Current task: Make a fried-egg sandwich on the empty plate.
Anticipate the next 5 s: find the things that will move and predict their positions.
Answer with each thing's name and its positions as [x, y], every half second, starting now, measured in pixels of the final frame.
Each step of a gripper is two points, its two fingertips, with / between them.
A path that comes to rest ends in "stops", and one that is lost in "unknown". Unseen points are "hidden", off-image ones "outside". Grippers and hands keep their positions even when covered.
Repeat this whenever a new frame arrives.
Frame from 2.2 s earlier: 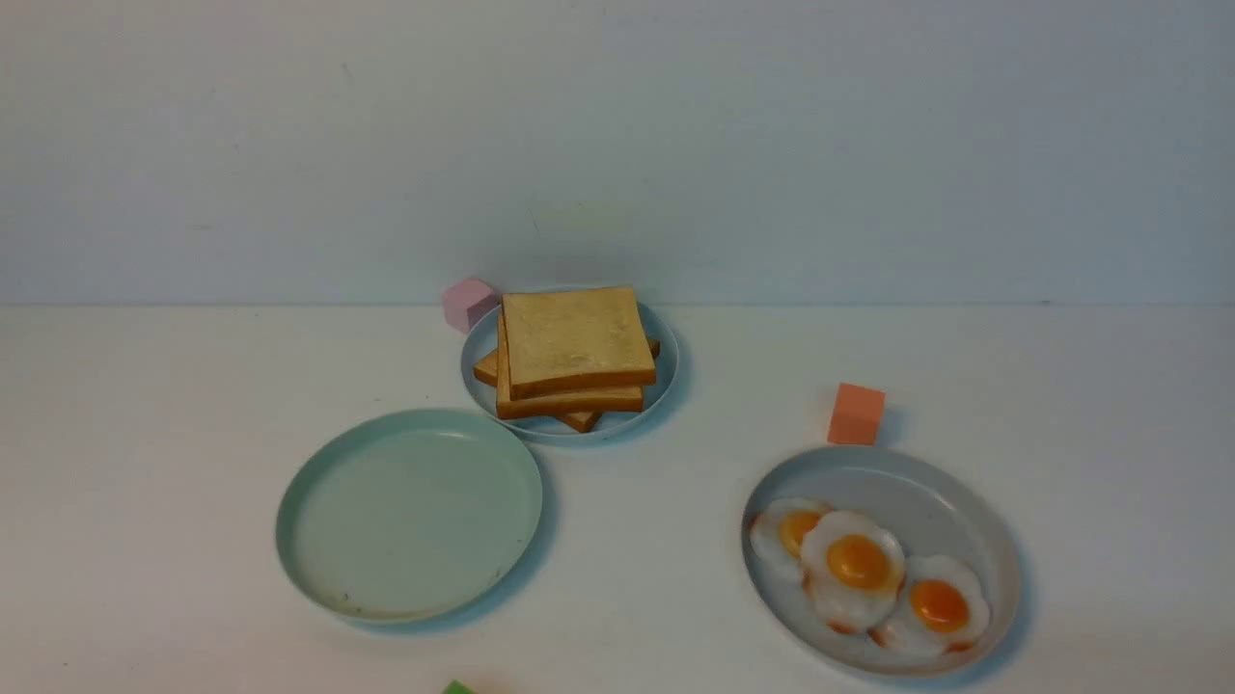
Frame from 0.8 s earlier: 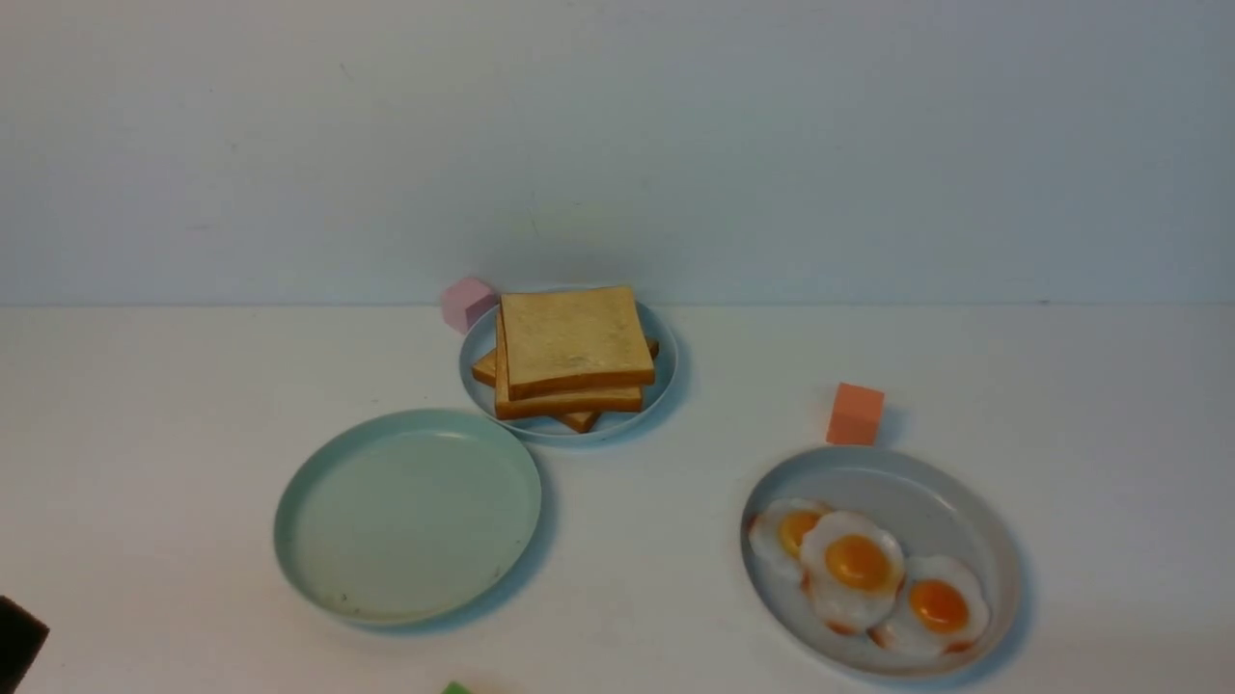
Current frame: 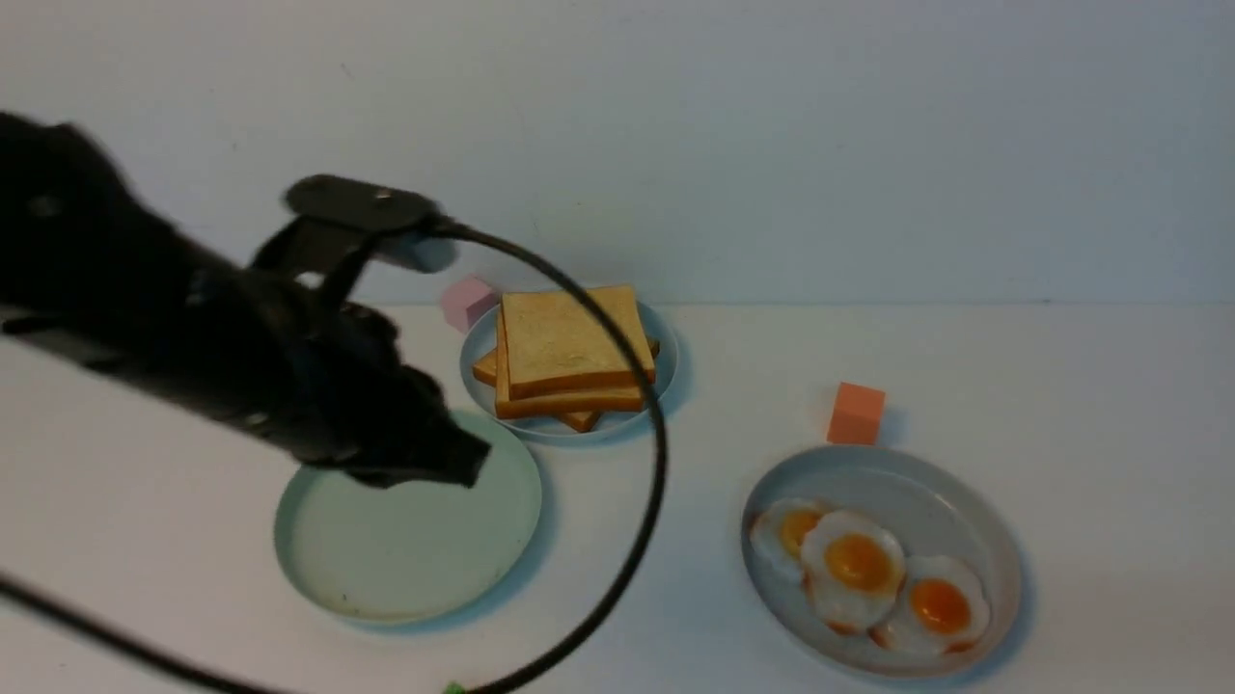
toast slice: [575, 341] [575, 341] [575, 341] [568, 329] [468, 373] [409, 444] [415, 500] [421, 520] stops
robot's left gripper: [453, 465]/[453, 465] [587, 363]/[593, 369] [566, 328]/[589, 378] [573, 363]/[581, 380] [510, 259]/[515, 264] [420, 498]/[424, 504] [423, 486]/[449, 523] [319, 325]/[331, 330] [4, 688]/[4, 688] outside outside
robot's right gripper: outside outside outside outside outside outside outside [1047, 598]/[1081, 570] [865, 602]/[915, 559] [810, 602]/[881, 531] [802, 617]/[865, 548]

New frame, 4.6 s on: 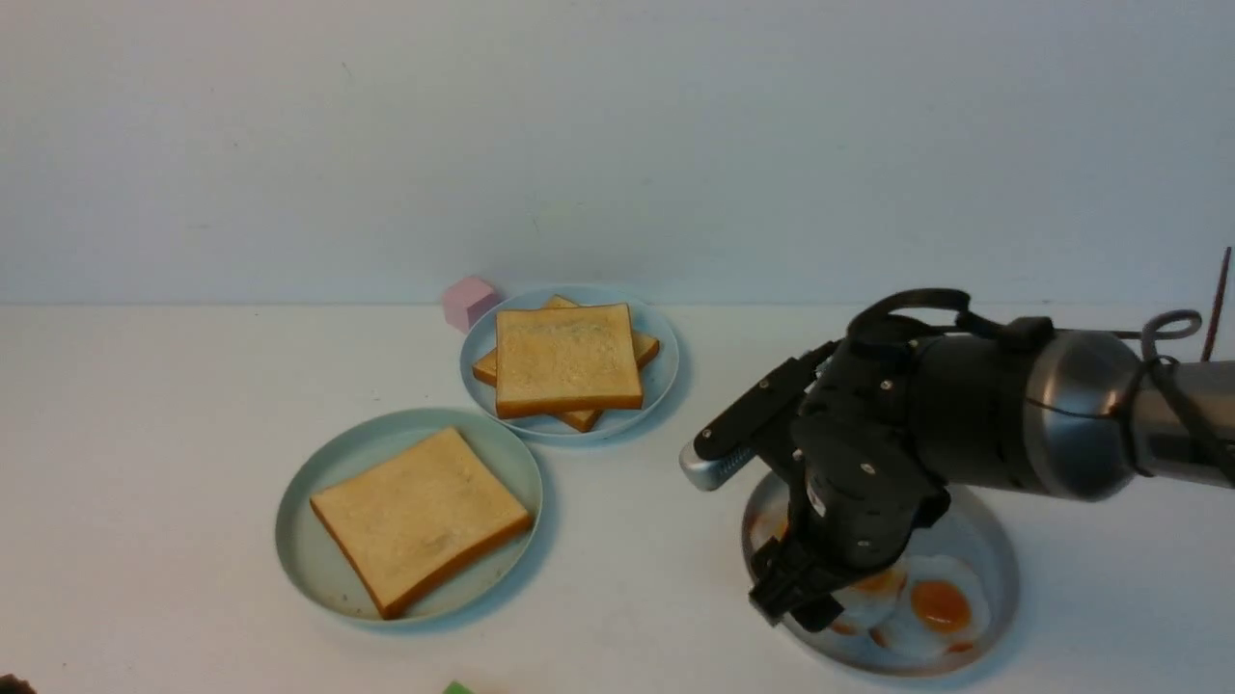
fried egg: [859, 569] [859, 569] [868, 551] hidden hidden hidden hidden [425, 522] stops
robot's left gripper: outside outside outside outside outside outside outside outside [215, 666]/[215, 666] [538, 438]/[538, 438] [581, 370]/[597, 393]
robot's right gripper: [803, 603]/[872, 532] [803, 616]/[864, 547] [846, 592]/[874, 558] [862, 474]/[875, 461] [448, 446]/[461, 430] [425, 477]/[435, 462] [420, 504]/[443, 468] [350, 543]/[421, 454] [598, 344]/[599, 343] [1092, 515]/[1093, 514] outside

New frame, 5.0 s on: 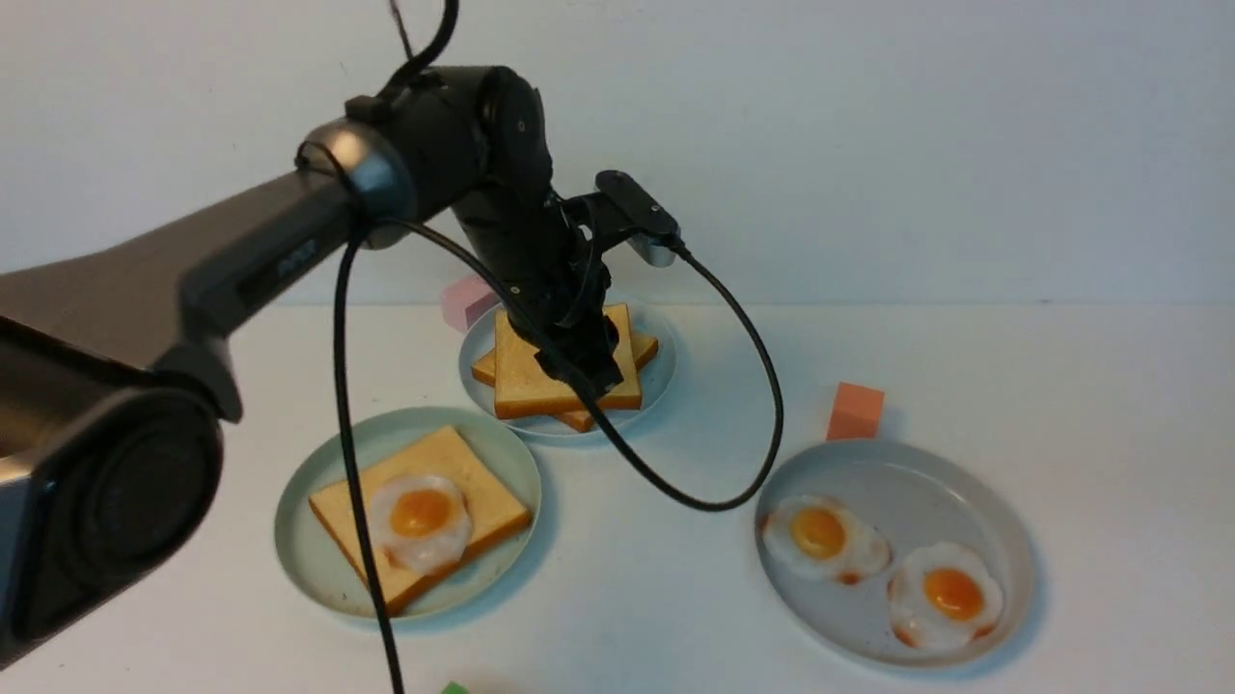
toast slice: [567, 360] [567, 360] [566, 360] [534, 321] [477, 301] [443, 394] [410, 487] [403, 505] stops
robot's left gripper: [581, 370]/[597, 393] [573, 349]/[589, 395] [568, 368]/[581, 404] [566, 354]/[566, 354] [469, 368]/[469, 368] [449, 498]/[449, 498] [442, 497]/[470, 531] [430, 308]/[436, 311] [216, 608]/[217, 608] outside outside

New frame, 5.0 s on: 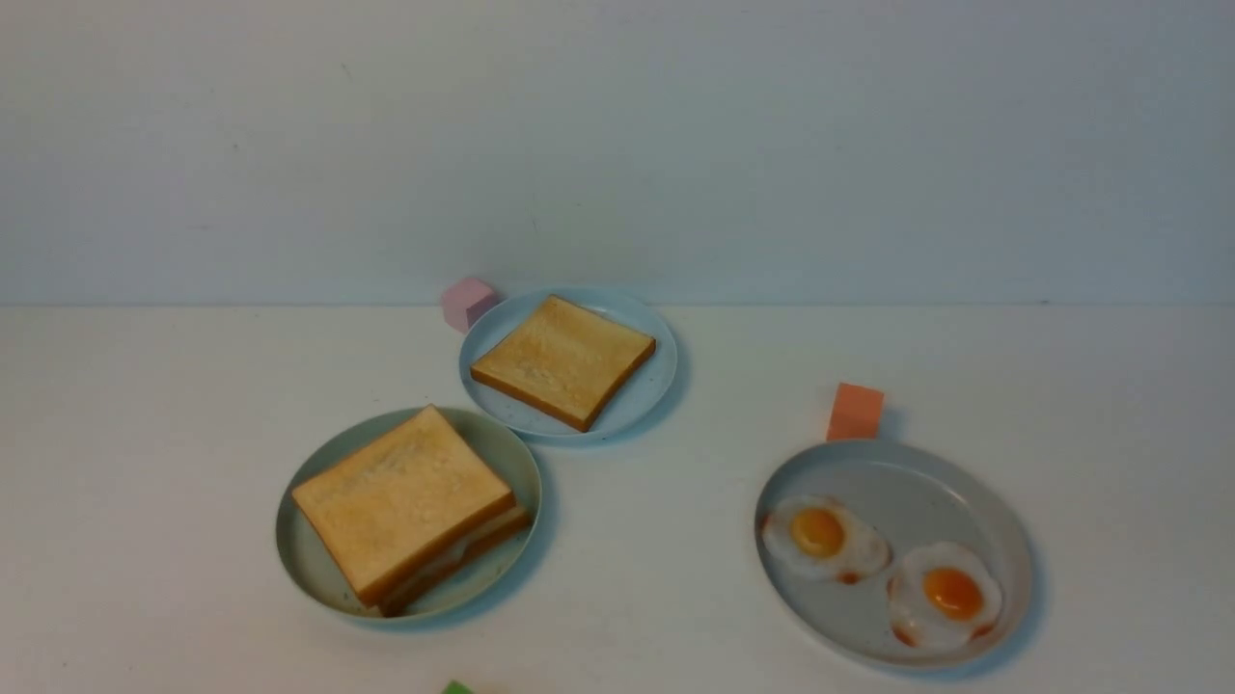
robot's left gripper: outside outside outside outside outside [126, 597]/[128, 598] outside outside stops

